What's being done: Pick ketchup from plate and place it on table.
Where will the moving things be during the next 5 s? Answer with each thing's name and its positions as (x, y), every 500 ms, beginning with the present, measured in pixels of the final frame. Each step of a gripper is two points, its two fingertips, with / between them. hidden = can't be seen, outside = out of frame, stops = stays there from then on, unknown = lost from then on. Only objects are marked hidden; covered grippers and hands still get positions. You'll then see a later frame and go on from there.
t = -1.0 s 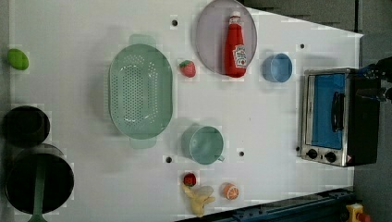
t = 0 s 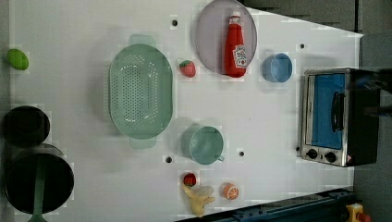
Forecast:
red ketchup bottle: (235, 47) (235, 47) (235, 47) (236, 46) (234, 42) (238, 42) (283, 38) (334, 62) (314, 95) (280, 107) (269, 110)
black robot gripper: (349, 84)/(364, 111) (272, 82)/(294, 93) (246, 69)/(267, 75) (232, 57)/(243, 60) (225, 53)/(235, 54) (229, 54)/(238, 55) (273, 53)/(283, 55) (322, 75)/(331, 76) (302, 105)/(311, 106) (271, 114)/(281, 115) (278, 112)/(291, 118)

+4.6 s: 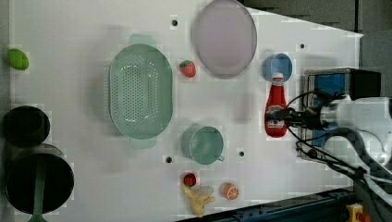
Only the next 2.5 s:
red ketchup bottle: (276, 107) (268, 110) (259, 113) (256, 115) stops
black robot gripper: (268, 115)/(277, 116) (279, 111)/(293, 118) (290, 108)/(308, 121) (324, 94)/(343, 113) (358, 92)/(376, 115) (364, 103)/(385, 124)

